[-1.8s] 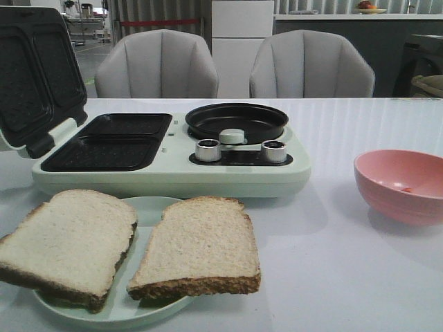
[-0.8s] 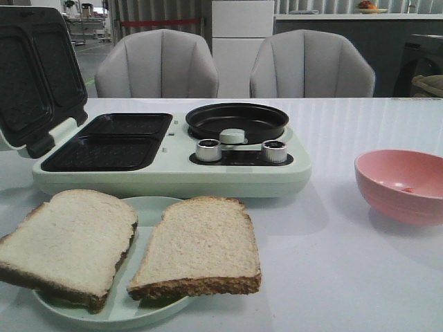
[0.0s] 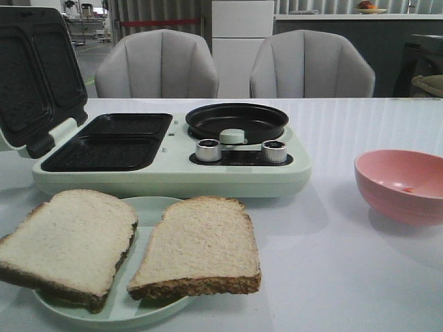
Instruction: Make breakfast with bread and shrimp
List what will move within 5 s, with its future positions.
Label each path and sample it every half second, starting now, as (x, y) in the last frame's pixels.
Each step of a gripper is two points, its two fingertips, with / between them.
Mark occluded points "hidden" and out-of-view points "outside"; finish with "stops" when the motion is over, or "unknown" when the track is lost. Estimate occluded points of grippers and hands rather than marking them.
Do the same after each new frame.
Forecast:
pale bread slice: (68, 248) (68, 248) (68, 248) (68, 248) (68, 248) (68, 248) (69, 246) (72, 242) (77, 227) (88, 160) (100, 93)
robot's left gripper: outside outside outside outside outside outside (6, 238)/outside (6, 247)/outside (1, 251)/outside outside (13, 88)/(14, 112)

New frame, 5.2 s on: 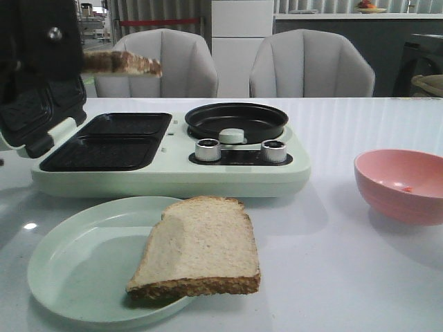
pale bread slice: (105, 64) (118, 51) (129, 85) (131, 105) (131, 107) (134, 114) stops
robot's left gripper: (27, 66)/(31, 87) (75, 43)/(80, 57) (106, 97)/(110, 108) (106, 111)/(109, 121) (103, 107)/(108, 125) (105, 94)/(113, 123) (67, 77)/(76, 110) (58, 51)/(82, 84) outside outside outside
robot's right gripper: outside outside outside outside outside outside outside outside outside outside (425, 147)/outside

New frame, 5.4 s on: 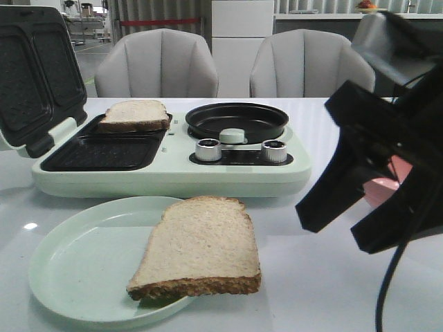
brown bread slice: (199, 247) (199, 247) (196, 248) (192, 250) (193, 248) (183, 133) (155, 72) (105, 96) (97, 126) (103, 137) (105, 138)
robot's right gripper: (312, 221)/(359, 243) (250, 225)/(290, 253) (215, 230)/(248, 263) (219, 240)/(237, 259) (218, 230)/(234, 244) (217, 103)/(232, 122) (176, 44)/(191, 60) (109, 73)/(123, 86) (105, 109)/(125, 123) (96, 85)/(129, 111) outside/(138, 16)

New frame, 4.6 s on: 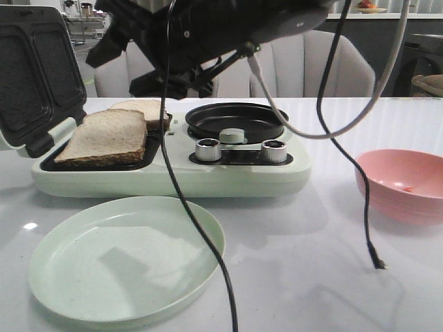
sandwich maker lid: (35, 77) (35, 77) (35, 77) (35, 77) (35, 77) (35, 77) (35, 77) (35, 77) (35, 77) (37, 76) (55, 88)
robot's left gripper: outside outside outside outside outside outside outside outside outside outside (14, 48)/(21, 46)
robot's right gripper: (94, 64)/(128, 91) outside/(154, 12) outside outside outside stops

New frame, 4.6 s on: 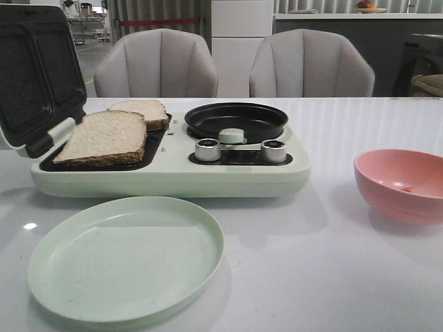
sandwich maker lid: (37, 76) (60, 92) (84, 108) (107, 124) stops
robot's left gripper: outside (34, 48)/(42, 46) (89, 49)/(96, 47) (167, 20)/(174, 18) outside outside outside stops

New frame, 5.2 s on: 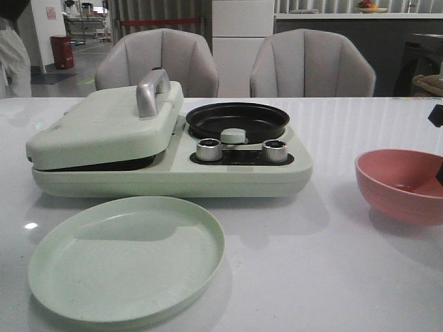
pink bowl: (407, 186) (371, 130) (334, 73) (298, 17) (268, 33) (245, 23) (240, 7) (249, 16) (311, 2) (417, 32) (416, 102)
orange shrimp: (407, 192) (376, 141) (346, 89) (316, 37) (289, 56) (259, 54) (244, 93) (242, 126) stops
orange shrimp: hidden hidden hidden (291, 47) (267, 66) (236, 80) (213, 110) (208, 128) stops
robot's right gripper: outside outside (414, 69)/(427, 69) outside (265, 1)/outside outside outside outside outside outside outside

